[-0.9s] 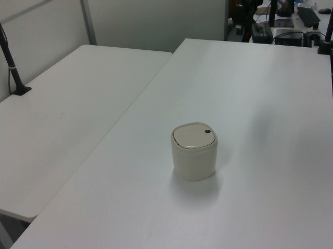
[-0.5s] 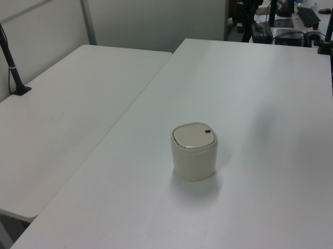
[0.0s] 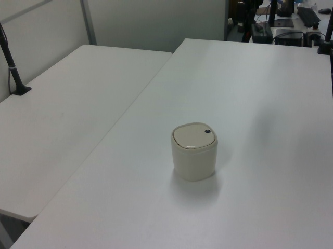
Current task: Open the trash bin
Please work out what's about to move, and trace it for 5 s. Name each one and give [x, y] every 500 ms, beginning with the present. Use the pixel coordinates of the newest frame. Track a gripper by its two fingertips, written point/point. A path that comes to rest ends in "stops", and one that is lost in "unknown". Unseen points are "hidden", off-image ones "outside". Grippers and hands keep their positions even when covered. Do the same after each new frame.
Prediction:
gripper: [254, 24]/[244, 34] [253, 25]/[243, 34] [252, 26]/[242, 34] [250, 28]/[240, 36] [249, 31]/[241, 37] [240, 40]/[238, 42] [228, 60]/[229, 61] [223, 84]/[223, 84] [209, 114]/[209, 115] [203, 135]/[203, 135] [201, 130]/[201, 131]

